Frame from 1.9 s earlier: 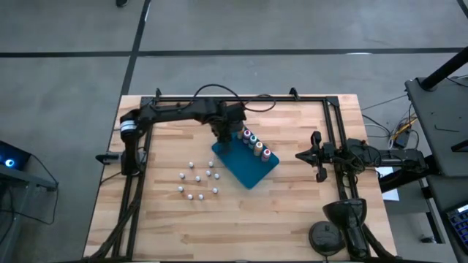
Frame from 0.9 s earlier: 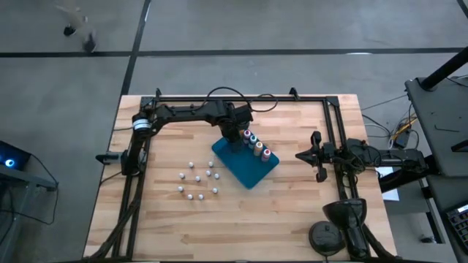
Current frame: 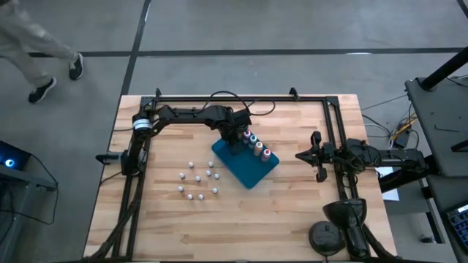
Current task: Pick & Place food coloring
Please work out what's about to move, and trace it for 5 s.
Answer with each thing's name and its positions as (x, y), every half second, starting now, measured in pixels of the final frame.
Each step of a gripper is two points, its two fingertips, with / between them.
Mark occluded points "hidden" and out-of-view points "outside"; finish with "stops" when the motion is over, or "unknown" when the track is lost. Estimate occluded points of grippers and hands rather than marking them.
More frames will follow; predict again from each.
robot's left gripper: (235, 139)/(236, 141) (236, 140)/(237, 142) (236, 140)/(237, 142) (236, 140)/(237, 142) (236, 139)/(237, 143) (235, 136)/(237, 140) (233, 135)/(234, 140) (226, 141)/(227, 146) (209, 150)/(209, 155) (195, 154)/(194, 159) (193, 158)/(193, 163)

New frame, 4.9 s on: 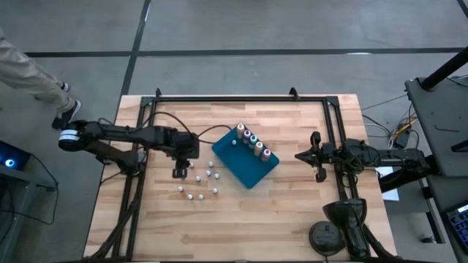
robot's left gripper: (193, 158)/(192, 163) (194, 157)/(193, 165) (193, 159)/(193, 167) (195, 160)/(194, 169) (197, 161)/(196, 169) (195, 162)/(195, 169) (195, 163)/(195, 168) (196, 164)/(195, 167) (195, 163)/(195, 165) (205, 151)/(205, 153) (223, 143)/(224, 145)

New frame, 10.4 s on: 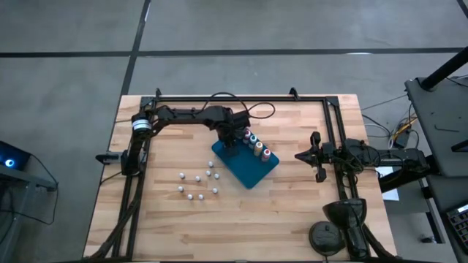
robot's left gripper: (231, 140)/(233, 146) (230, 141)/(231, 146) (228, 145)/(228, 151) (220, 150)/(220, 156) (207, 153)/(208, 159) (209, 157)/(212, 162) (212, 160)/(215, 165) stops

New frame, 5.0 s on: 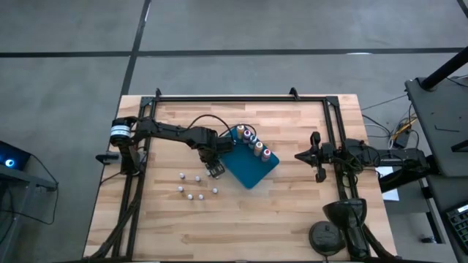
robot's left gripper: (214, 161)/(215, 164) (213, 162)/(214, 164) (212, 162)/(214, 165) (213, 164)/(213, 165) (211, 160)/(211, 161) (216, 152)/(217, 153) (223, 148)/(223, 150) (226, 148)/(226, 149) stops

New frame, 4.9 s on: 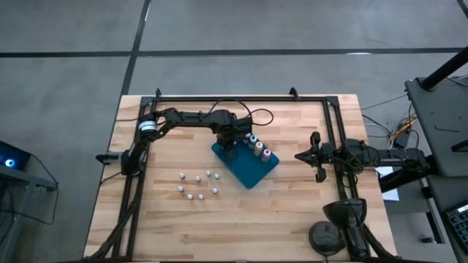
robot's left gripper: (228, 145)/(228, 147) (228, 145)/(228, 147) (227, 144)/(228, 148) (229, 143)/(230, 147) (223, 151)/(223, 156) (218, 168)/(218, 172) (217, 168)/(216, 176) (219, 172)/(217, 180) stops

